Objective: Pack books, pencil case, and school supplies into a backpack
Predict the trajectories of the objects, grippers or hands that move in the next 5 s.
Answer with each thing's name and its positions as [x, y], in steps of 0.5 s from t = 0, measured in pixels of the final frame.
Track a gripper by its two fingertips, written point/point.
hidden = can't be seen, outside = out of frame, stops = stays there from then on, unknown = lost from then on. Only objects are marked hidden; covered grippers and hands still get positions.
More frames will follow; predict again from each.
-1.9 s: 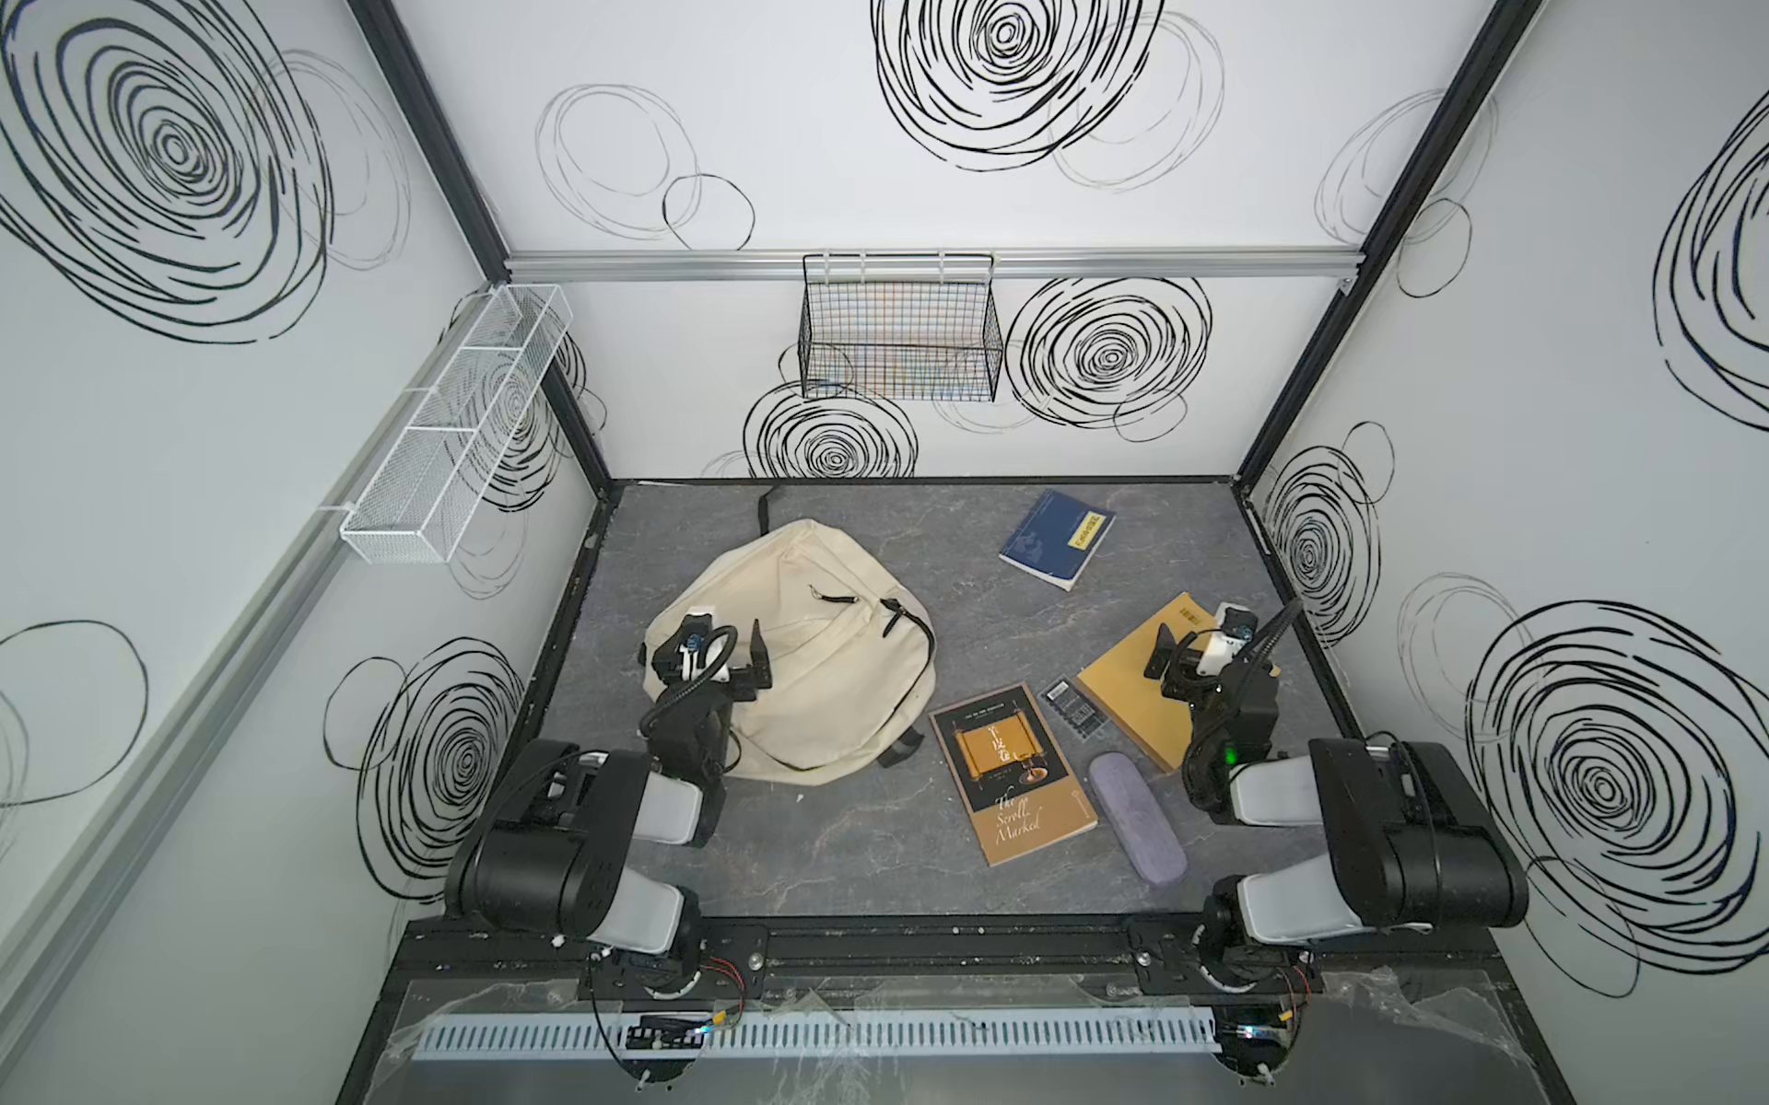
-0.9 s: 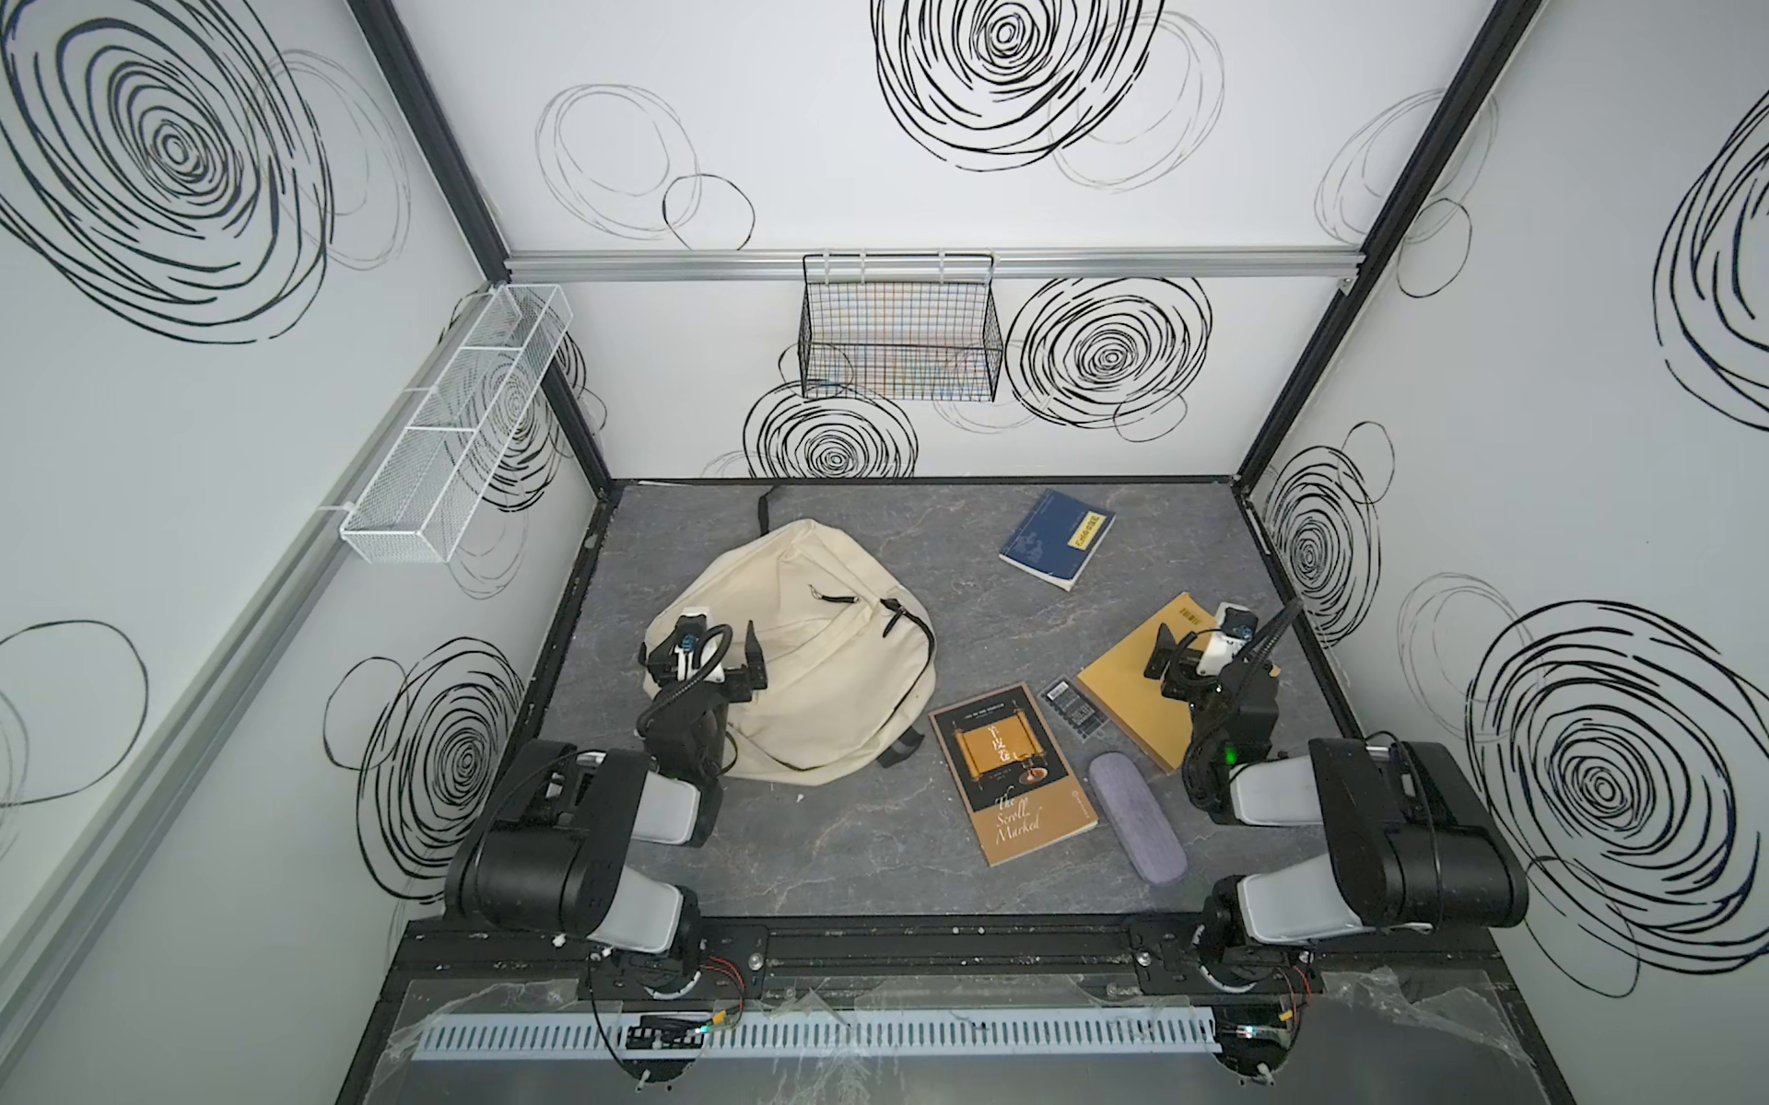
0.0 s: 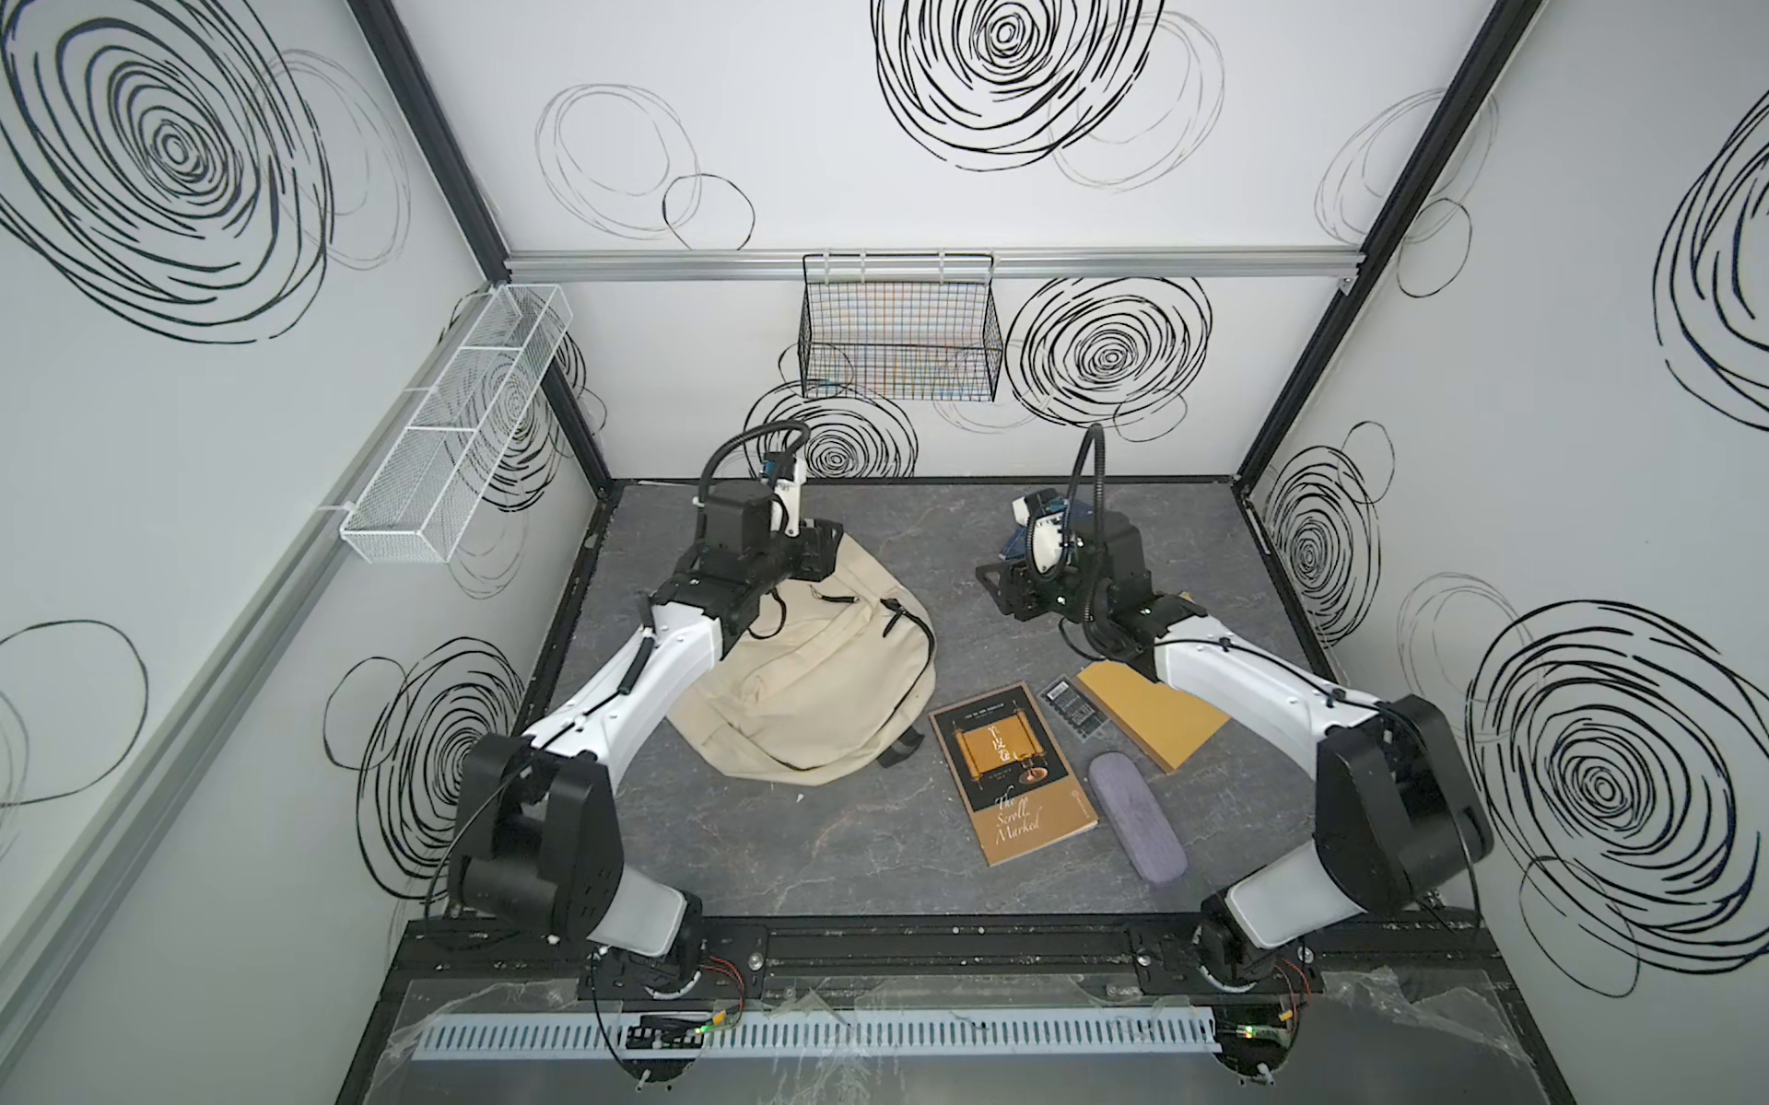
left gripper: [824, 564]/[840, 528] [865, 588]/[879, 564] [849, 598]/[857, 583] [846, 602]/[852, 593] [849, 602]/[854, 594] [849, 602]/[854, 594] [847, 598]/[853, 588] [845, 592]/[852, 578] [840, 583]/[846, 566] stops
right gripper: [976, 569]/[1012, 605] [926, 586]/[943, 605] [896, 605]/[907, 623] [881, 617]/[891, 633] [877, 622]/[888, 639] [875, 628]/[886, 644] [879, 622]/[889, 637] [888, 608]/[897, 622] [895, 599]/[904, 613] [887, 617]/[895, 631] [875, 623]/[884, 637]

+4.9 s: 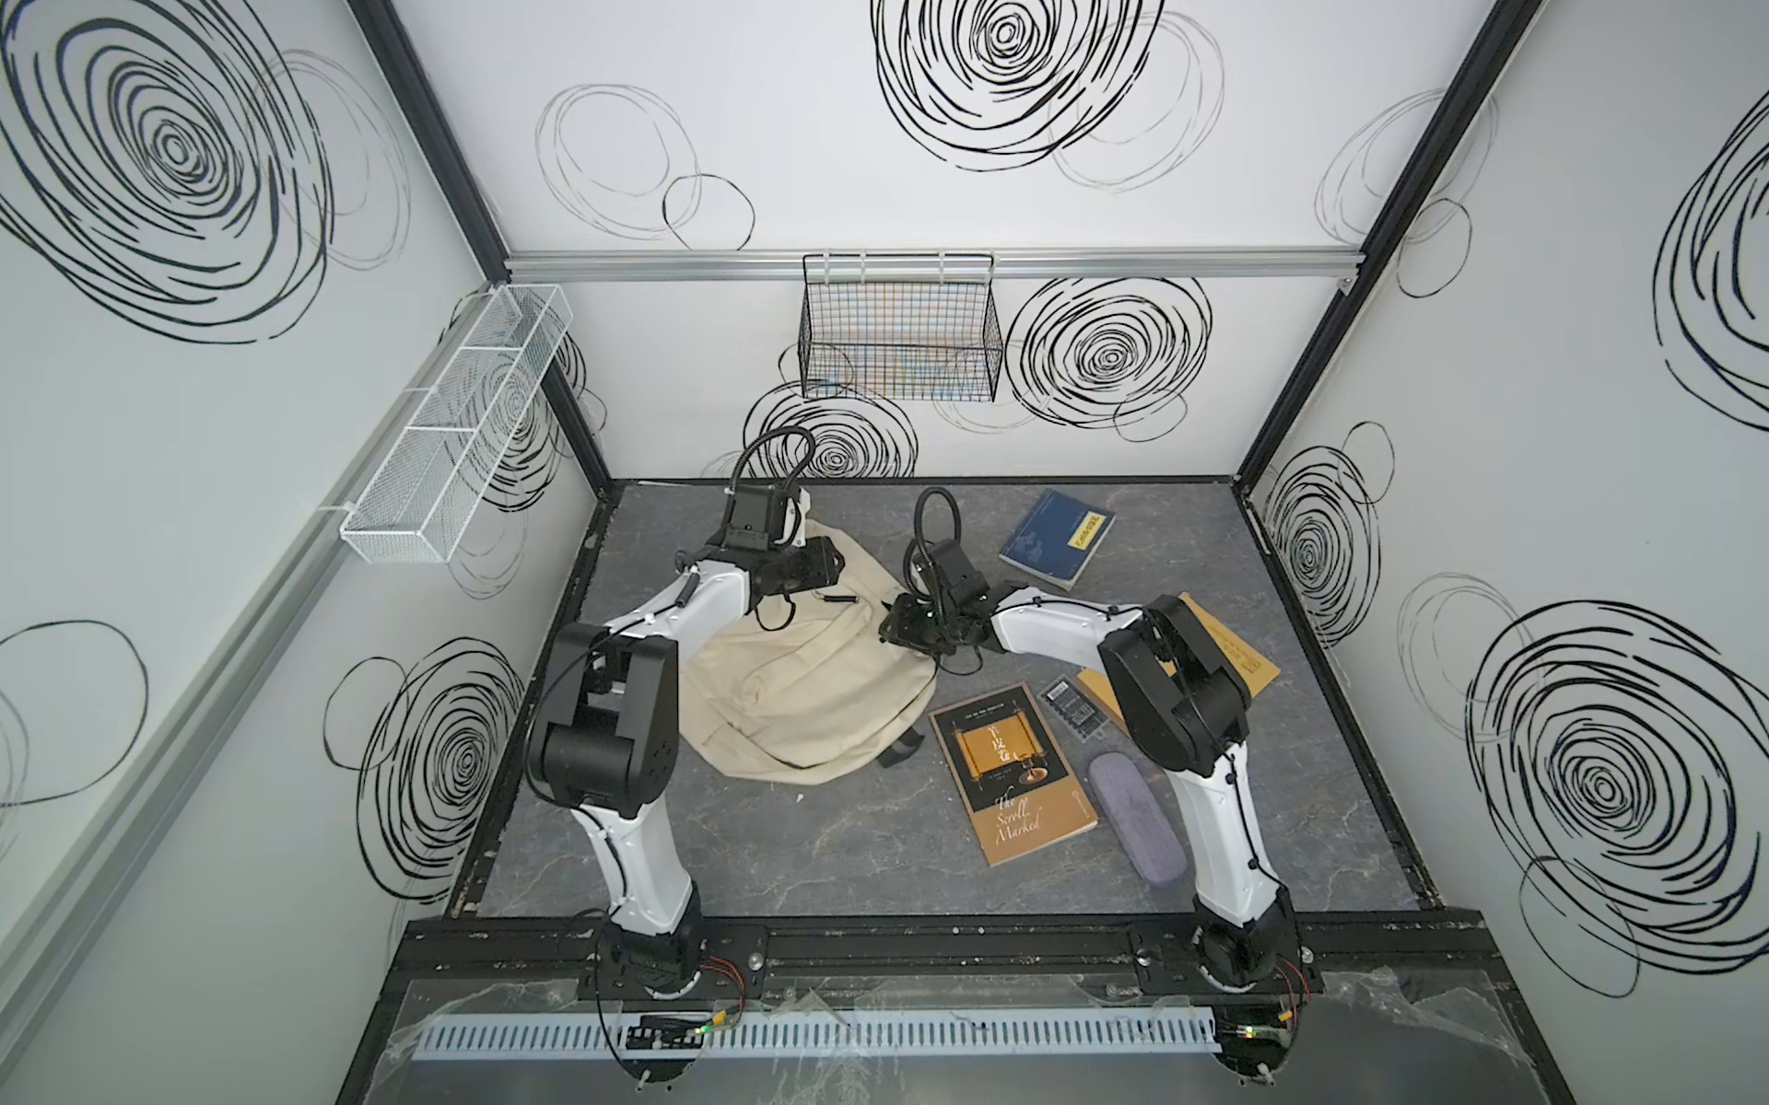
cream fabric backpack: [796, 655] [791, 646] [791, 646] [791, 648] [797, 660] [803, 660] [813, 662] [822, 663] [827, 662] [834, 649] [836, 636]
left gripper: [837, 577]/[843, 561] [837, 583]/[843, 564] [835, 580]/[842, 562] [836, 578]/[845, 561] [864, 585]/[875, 567] [876, 601]/[887, 590] [892, 610]/[902, 601] [906, 619]/[915, 611] [904, 619]/[913, 611] [904, 603]/[912, 593] [898, 582]/[908, 570]
right gripper: [879, 627]/[887, 641] [865, 613]/[874, 627] [870, 613]/[879, 627] [876, 611]/[887, 624] [899, 600]/[904, 608] [922, 605]/[928, 614] [935, 608]/[940, 616] [946, 611]/[952, 619] [952, 614]/[957, 622] [960, 621]/[965, 629] [959, 638]/[964, 646]

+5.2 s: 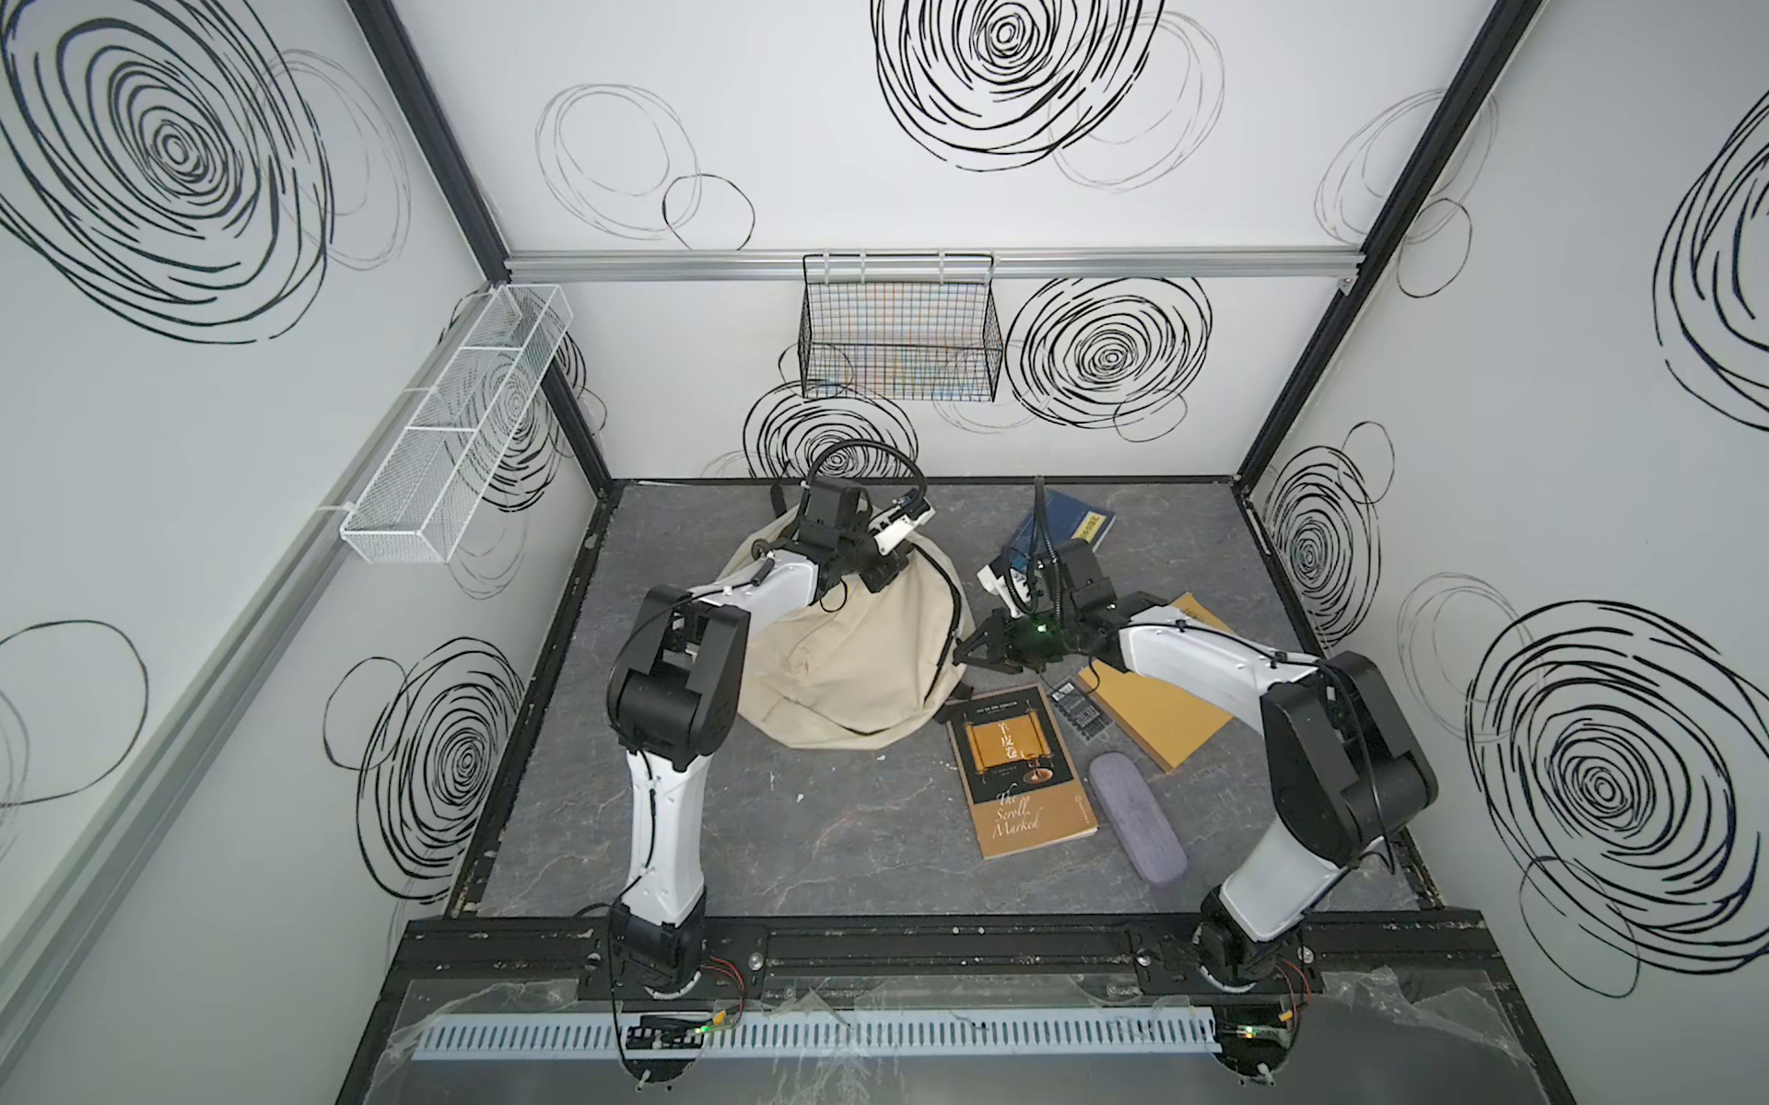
left gripper: [895, 575]/[907, 561] [898, 566]/[909, 550] [899, 557]/[916, 534] [933, 615]/[950, 591] [935, 625]/[952, 602] [928, 598]/[938, 585] [924, 587]/[932, 576] [916, 591]/[925, 580] [907, 599]/[915, 588] stops
right gripper: [954, 649]/[959, 657] [934, 663]/[940, 671] [940, 652]/[946, 660] [942, 663]/[948, 672] [943, 664]/[948, 672] [936, 659]/[941, 667] [928, 655]/[934, 664] [913, 662]/[919, 670] [895, 671]/[901, 680] stops

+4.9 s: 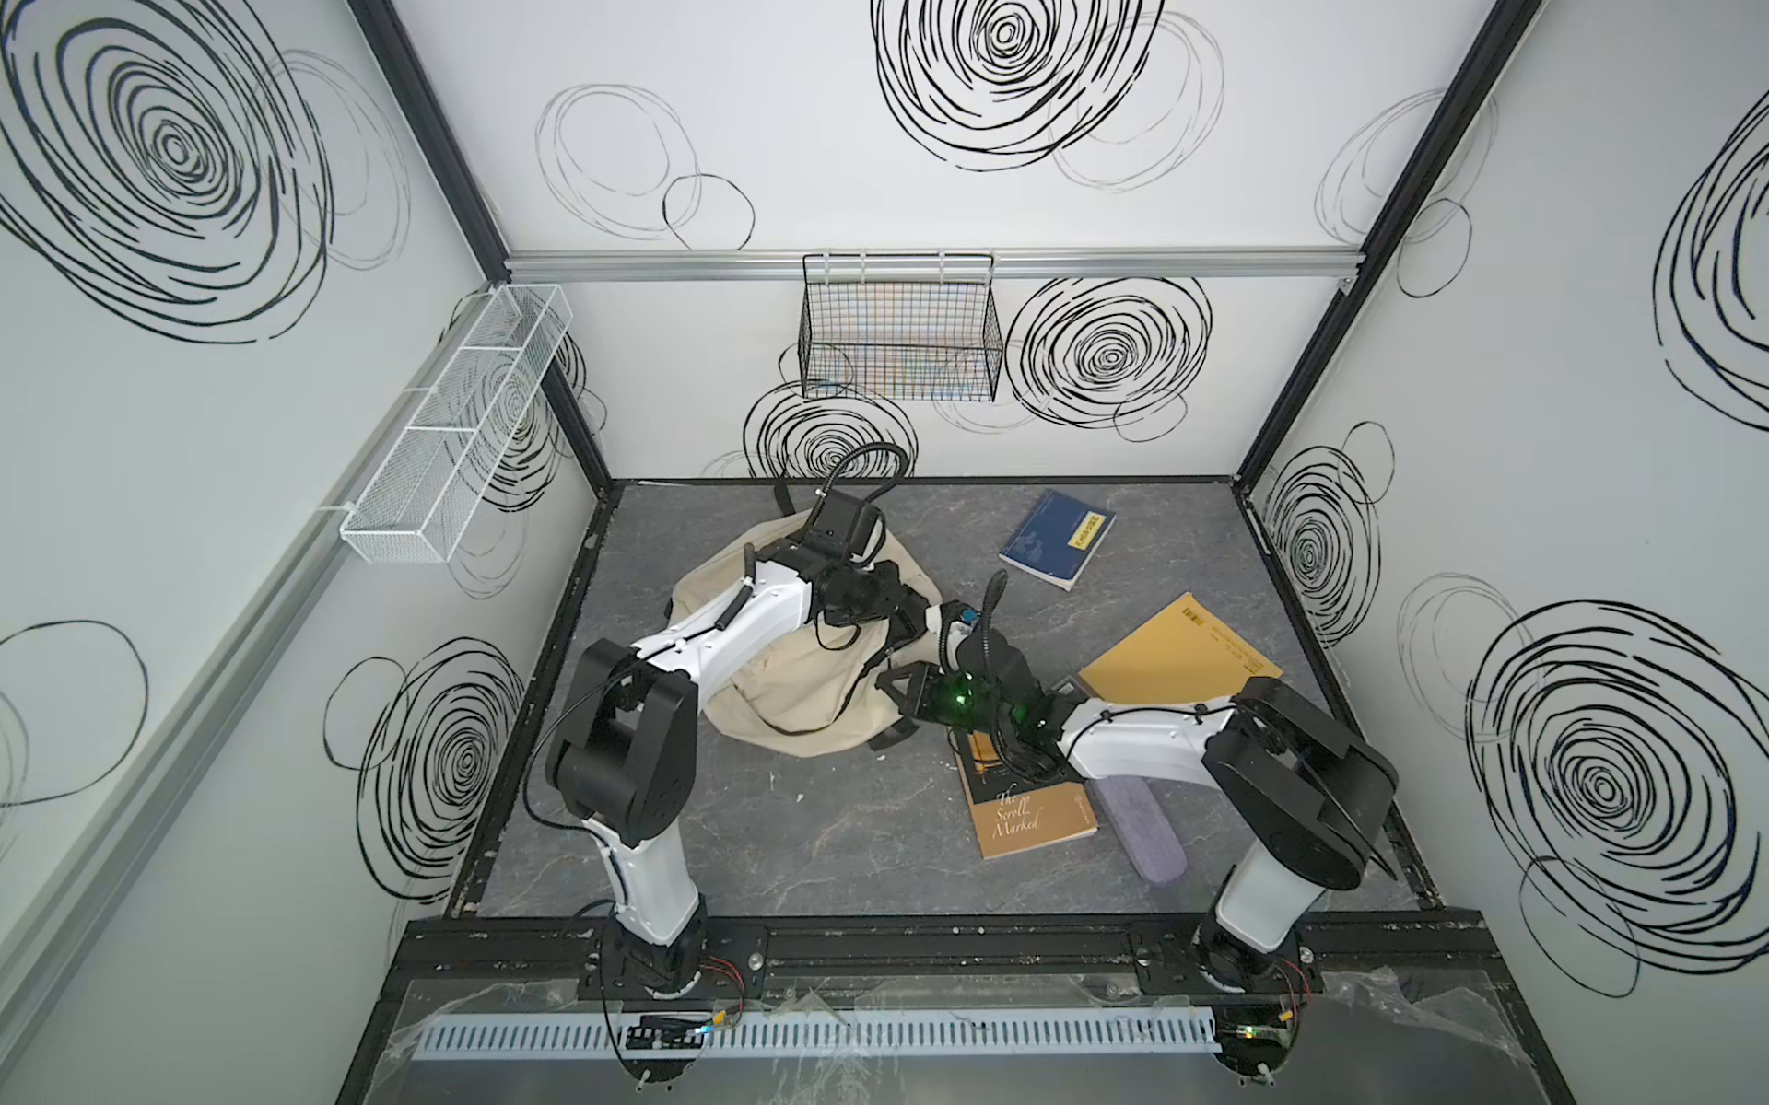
cream fabric backpack: [813, 633] [830, 614] [842, 614] [848, 643] [851, 656] [858, 662] [862, 667] [860, 666] [860, 663] [920, 633] [895, 665]
left gripper: [901, 605]/[909, 594] [899, 565]/[906, 554] [897, 557]/[903, 546] [894, 597]/[901, 586] [875, 601]/[894, 581] [877, 681]/[899, 659] [883, 695]/[897, 682] [882, 685]/[890, 677] [879, 680]/[887, 671] [829, 677]/[837, 666] [806, 672]/[812, 661]
right gripper: [876, 677]/[882, 685] [911, 653]/[927, 671] [925, 652]/[945, 673] [907, 686]/[925, 697] [893, 689]/[909, 680] [894, 683]/[909, 672] [895, 685]/[909, 673] [895, 685]/[909, 674] [895, 680]/[909, 669] [1031, 652]/[1039, 641] [976, 696]/[984, 685]

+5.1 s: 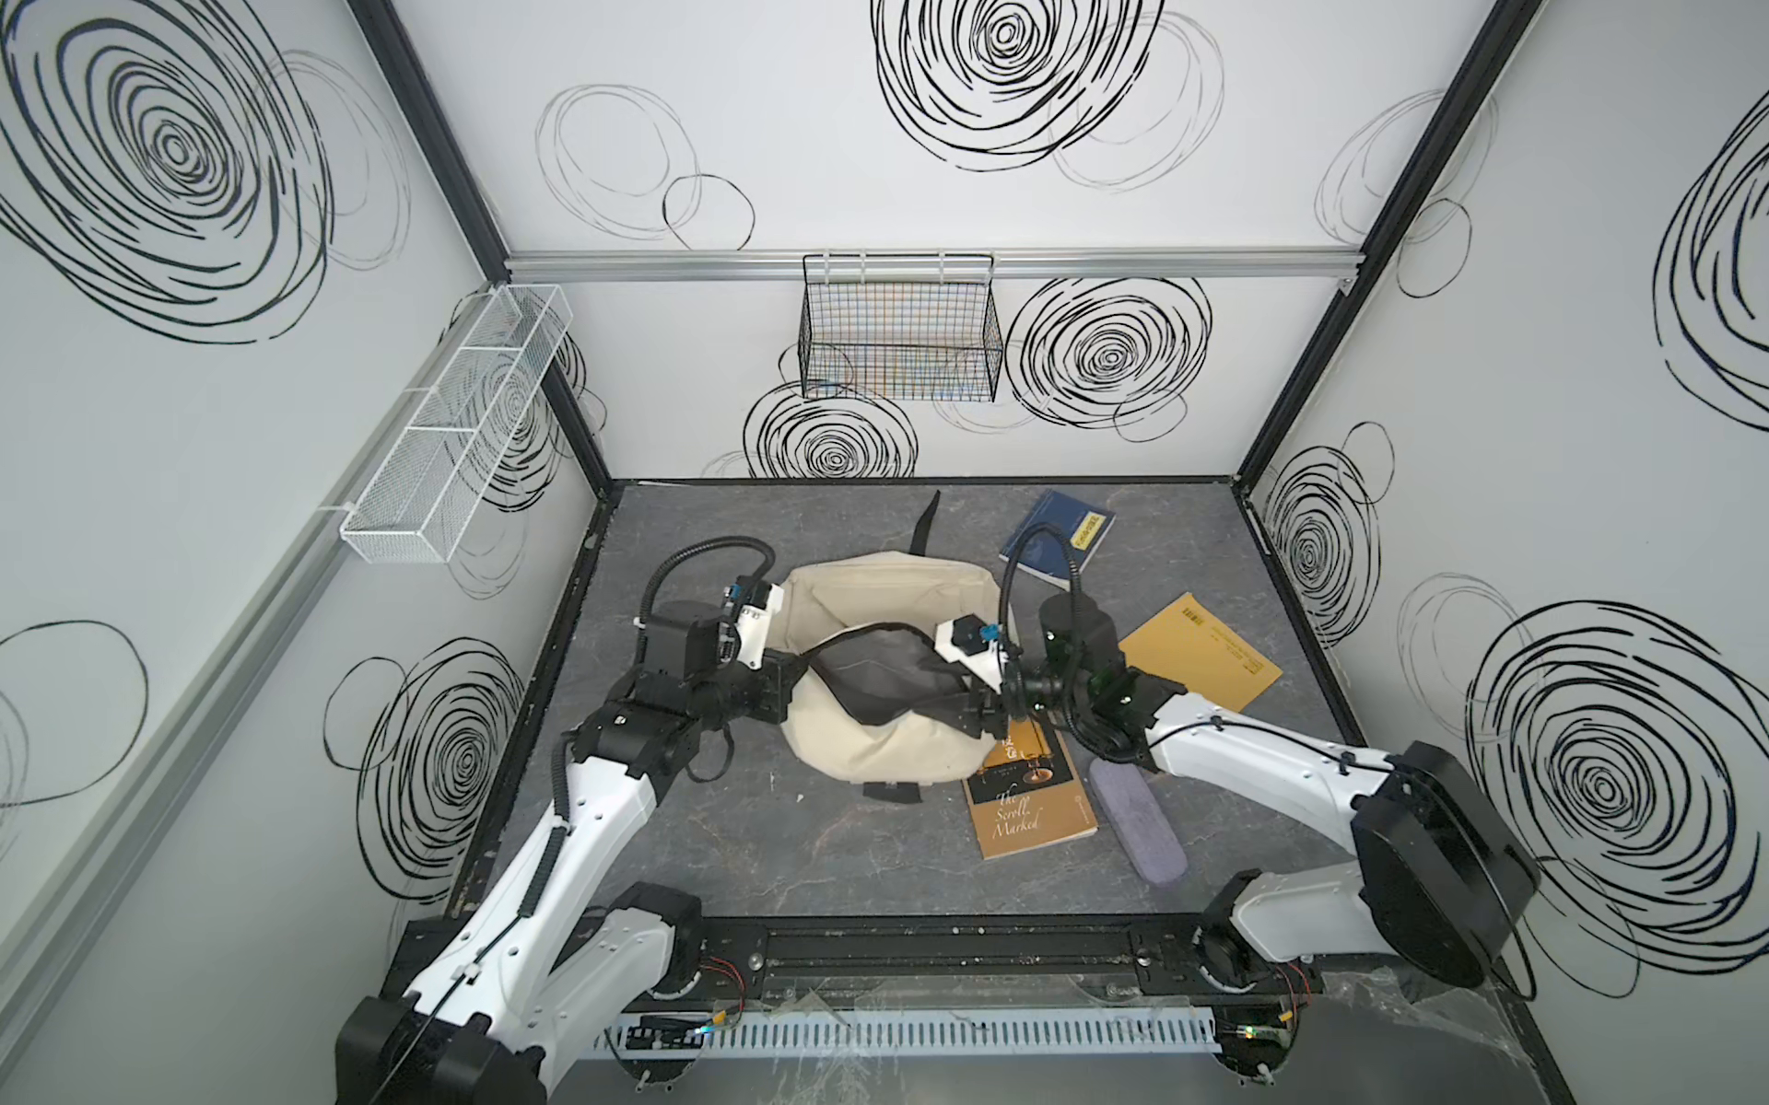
cream fabric backpack: [890, 671] [901, 685] [901, 685] [893, 685] [862, 670] [832, 655] [807, 644] stops
left gripper: [802, 671]/[807, 660] [835, 699]/[843, 691] [815, 688]/[821, 680] [779, 674]/[785, 666] [843, 689]/[855, 672] [906, 704]/[925, 678] [967, 732]/[991, 704] [986, 745]/[1007, 724] [993, 731]/[1011, 713] [998, 718]/[1014, 702] [998, 715]/[1014, 702]
right gripper: [965, 704]/[973, 693] [854, 735]/[884, 710] [865, 715]/[882, 707] [871, 718]/[884, 710] [910, 752]/[928, 754] [950, 785]/[971, 799] [987, 822]/[1012, 844] [1007, 818]/[1028, 840] [1023, 795]/[1039, 817] [1034, 771]/[1045, 793] [1028, 760]/[1042, 785]

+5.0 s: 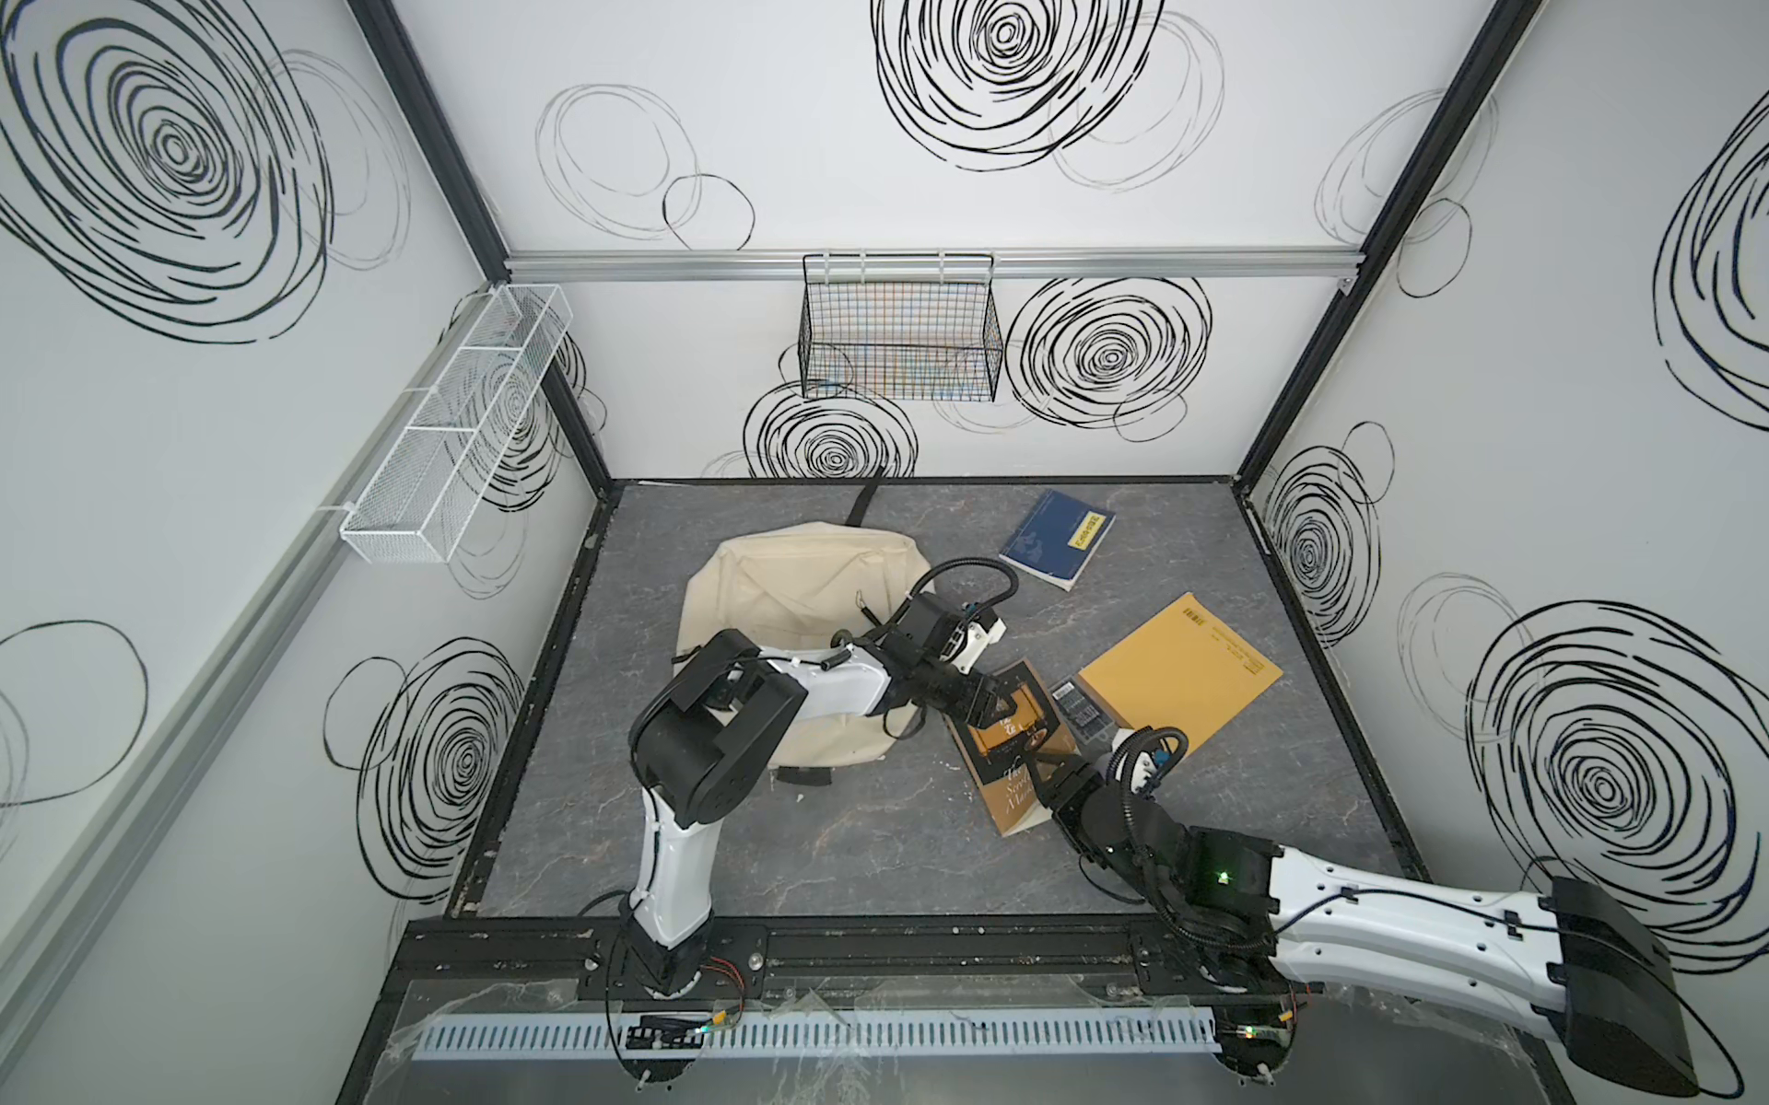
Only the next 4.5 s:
brown and black book: [1020, 746] [1020, 746] [1020, 711] [1019, 684] [1015, 669] [1024, 631] [1000, 559] [991, 535] stops
left gripper: [998, 715]/[1014, 702] [995, 715]/[1012, 702] [959, 722]/[974, 700] [939, 714]/[951, 689] [944, 683]/[951, 663] [955, 643]/[961, 621] [933, 586]/[943, 566] [929, 568]/[938, 549] stops
right gripper: [1028, 760]/[1042, 785] [1042, 771]/[1050, 793] [1040, 740]/[1050, 763] [1040, 718]/[1050, 742] [1042, 709]/[1050, 731] [1044, 675]/[1052, 697] [1031, 644]/[1032, 664] [1015, 625]/[1017, 644] [1007, 622]/[1006, 659] [1029, 620]/[1014, 658]

